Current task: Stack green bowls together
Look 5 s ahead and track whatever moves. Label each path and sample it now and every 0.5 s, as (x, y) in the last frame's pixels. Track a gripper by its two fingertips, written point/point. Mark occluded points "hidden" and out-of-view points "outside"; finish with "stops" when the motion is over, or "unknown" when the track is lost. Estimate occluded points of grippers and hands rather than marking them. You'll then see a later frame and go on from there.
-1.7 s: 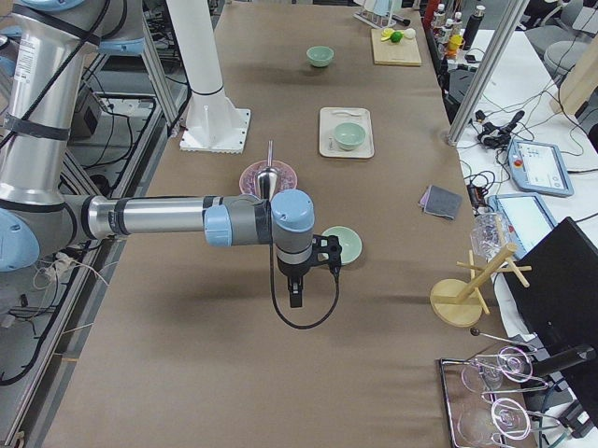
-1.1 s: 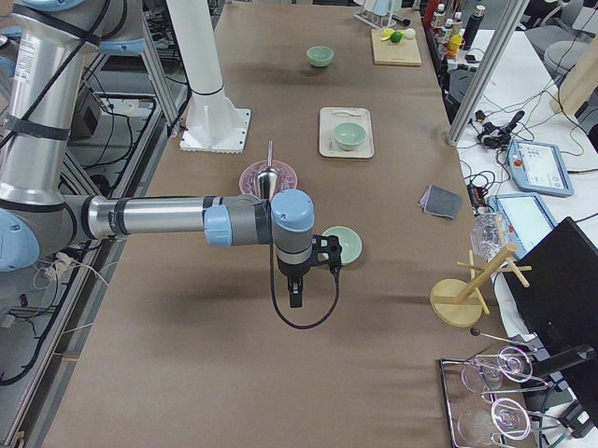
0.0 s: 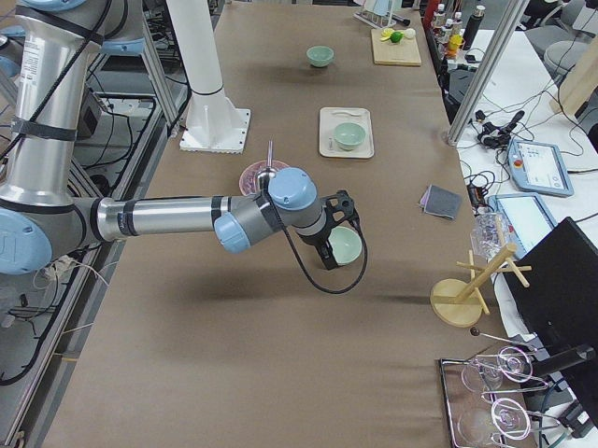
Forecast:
light green bowl: (320, 56) (320, 56) (320, 56) (320, 56) (320, 56) (320, 56) (320, 57) (320, 57) (323, 69) (326, 86) (332, 101)
robot's left gripper: outside (340, 8)/(335, 13) (330, 33)/(327, 39) (326, 43)/(322, 49) (324, 48)/(322, 51) (323, 50)/(322, 52) (322, 51)/(322, 51) (323, 51)/(323, 51) (329, 57)/(329, 57) (330, 79)/(330, 79) (330, 97)/(330, 98)
robot's right gripper: (320, 235)/(332, 263) (318, 231)/(324, 260) (317, 234)/(321, 262) (316, 237)/(320, 264) stops

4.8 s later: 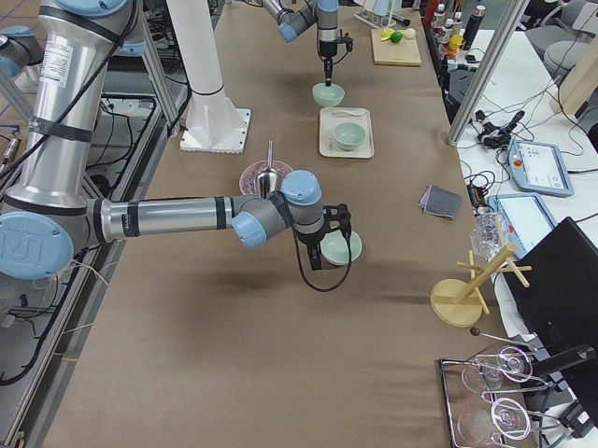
light green bowl: (328, 94) (336, 108) (344, 122) (348, 130) stops
robot's left gripper: (328, 90)/(328, 90) (336, 106)/(336, 106) (343, 117)/(343, 117) (344, 121)/(344, 121) (345, 123)/(345, 124) (346, 124)/(346, 124) (347, 123)/(347, 124) (347, 123)/(347, 124) (346, 119)/(347, 124) (342, 91)/(343, 102) (341, 37)/(338, 48)

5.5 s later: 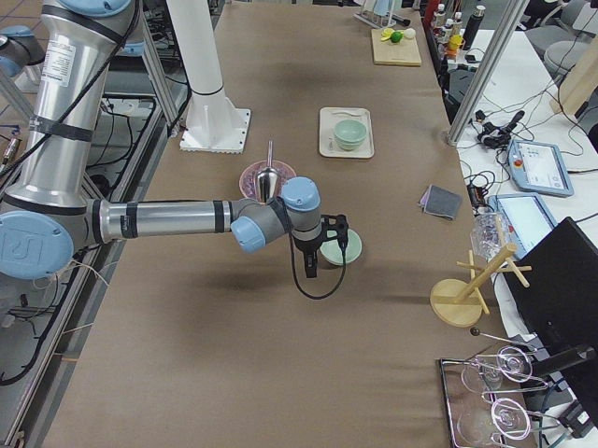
light green bowl: (340, 245) (340, 245) (340, 245) (340, 245) (340, 245) (338, 244) (336, 243) (339, 223) (346, 189) (350, 152) (352, 122)
robot's left gripper: outside/(340, 10) outside outside outside outside outside outside outside outside outside outside
robot's right gripper: (313, 248)/(314, 275) (342, 252)/(343, 273) (344, 249)/(344, 267) (336, 255)/(337, 269) (335, 260)/(335, 267) (335, 261)/(335, 266) (336, 260)/(336, 263) (340, 248)/(340, 249) (346, 205)/(346, 206) (348, 156)/(348, 156) (349, 131)/(349, 131)

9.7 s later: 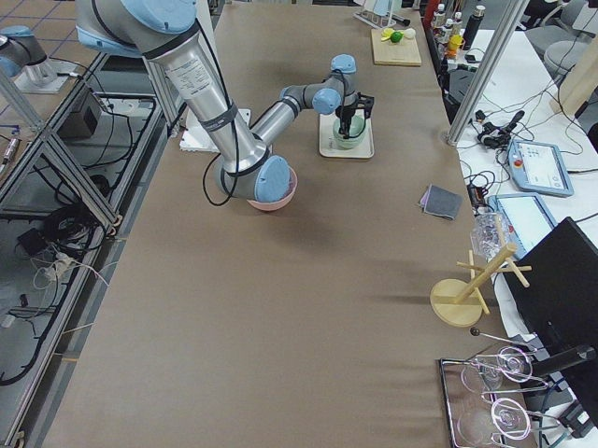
robot's right gripper: (347, 139)/(346, 140) (350, 132)/(348, 143) (360, 137)/(358, 154) (370, 164)/(372, 184) (357, 219)/(365, 242) (310, 280)/(318, 310) (287, 299)/(294, 332) (313, 276)/(317, 308) (311, 272)/(316, 303) (309, 269)/(314, 300) (307, 270)/(312, 300)

